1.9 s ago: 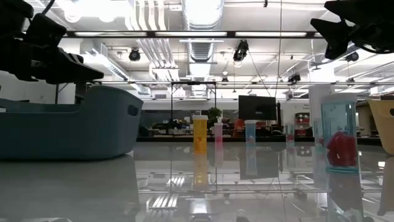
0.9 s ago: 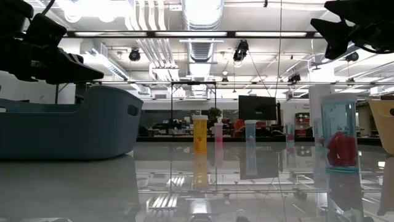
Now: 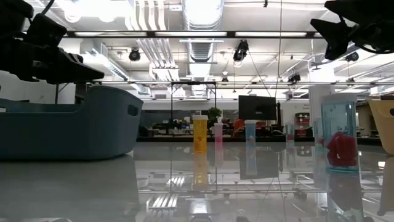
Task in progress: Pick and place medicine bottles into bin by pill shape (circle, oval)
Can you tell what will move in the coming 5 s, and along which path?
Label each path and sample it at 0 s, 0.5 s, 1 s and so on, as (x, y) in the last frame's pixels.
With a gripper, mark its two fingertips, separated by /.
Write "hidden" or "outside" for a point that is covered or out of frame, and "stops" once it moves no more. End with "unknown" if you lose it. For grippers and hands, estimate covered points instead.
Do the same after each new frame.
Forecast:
robot's left gripper: (101, 84)/(101, 84) (105, 80)/(105, 80) (107, 47)/(107, 47) (107, 31)/(107, 31) (114, 24)/(114, 24) (130, 45)/(130, 45) (119, 72)/(119, 72) (119, 78)/(119, 78) (116, 100)/(110, 100) (116, 110)/(111, 111) (115, 113)/(110, 115)
robot's right gripper: (319, 18)/(308, 33) (319, 16)/(308, 35) (319, 16)/(308, 35) (319, 16)/(307, 35) (308, 25)/(304, 39) (307, 25)/(304, 37) (307, 27)/(304, 39) (306, 29)/(304, 40) (304, 37)/(303, 47) stops

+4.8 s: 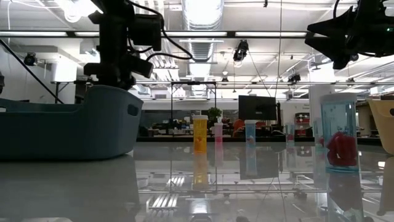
pale green translucent pill bottle: hidden hidden hidden hidden (134, 78) (104, 59) (54, 79) (45, 105) (45, 127) (46, 130) (45, 131)
robot's left gripper: (115, 112)/(110, 113) (114, 119)/(108, 121) (114, 120)/(111, 121) (122, 102)/(119, 102) (139, 64)/(137, 62) (94, 41)/(91, 38) (49, 59)/(42, 58) (51, 96)/(45, 97) (50, 107)/(44, 109) (49, 109)/(41, 111) (50, 95)/(38, 96)

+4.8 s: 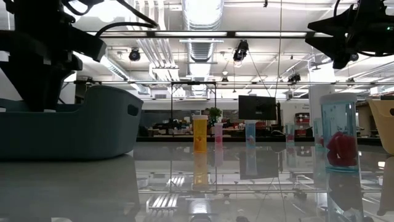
robot's left gripper: (48, 108)/(38, 110) (86, 74)/(76, 73) (158, 6)/(152, 6) (138, 7)/(141, 9) (132, 13)/(135, 15) (134, 15)/(136, 19) stops
robot's right gripper: (304, 36)/(303, 47) (305, 32)/(303, 43) (306, 29)/(303, 43) (310, 14)/(307, 31) (305, 25)/(304, 41) (279, 21)/(282, 35) (250, 28)/(258, 39) (242, 55)/(254, 61) (238, 83)/(254, 86) (239, 108)/(256, 108) (241, 120)/(257, 119)

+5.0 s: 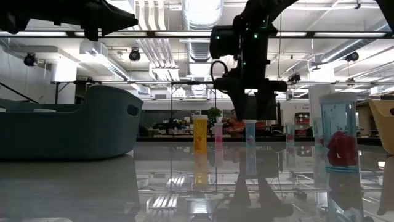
blue translucent pill bottle: (251, 134) (251, 134) (251, 134) (250, 131) (250, 111) (260, 79) (295, 58) (355, 45) (392, 37) hidden hidden
robot's right gripper: (241, 121)/(257, 120) (242, 128)/(258, 126) (245, 127)/(255, 126) (247, 127)/(253, 127) (248, 104)/(255, 104) (254, 70)/(261, 74) (296, 52)/(302, 57) (380, 37)/(385, 41) outside outside outside

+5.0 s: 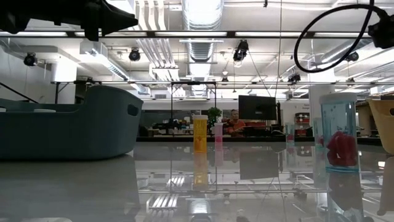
robot's left gripper: (134, 17)/(136, 21) (134, 17)/(136, 21) (134, 17)/(136, 21) (134, 17)/(136, 21) (134, 17)/(136, 21) (135, 11)/(138, 9) (136, 34)/(140, 30) (136, 42)/(141, 38) (138, 67)/(139, 66) (118, 101)/(118, 101) (122, 110)/(123, 110)
robot's right gripper: outside outside outside outside outside (313, 26)/(316, 33) (297, 25)/(296, 32) outside/(268, 5) (264, 8)/(258, 19) (266, 17)/(260, 26) (265, 27)/(260, 35)

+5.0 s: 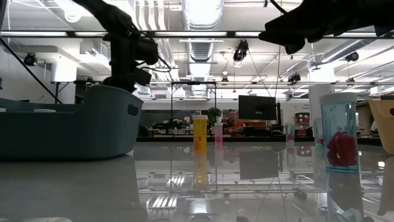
white medicine bottle: hidden hidden hidden hidden hidden (136, 88) (128, 68) (107, 50) (86, 75) (76, 105) hidden
robot's left gripper: (122, 110)/(123, 110) (123, 114)/(130, 114) (124, 120)/(131, 121) (124, 123)/(130, 124) (125, 123)/(129, 123) (130, 95)/(133, 95) (123, 58)/(125, 55) (109, 37)/(108, 31) (89, 58)/(83, 53) (81, 94)/(73, 93) (103, 105)/(97, 104)

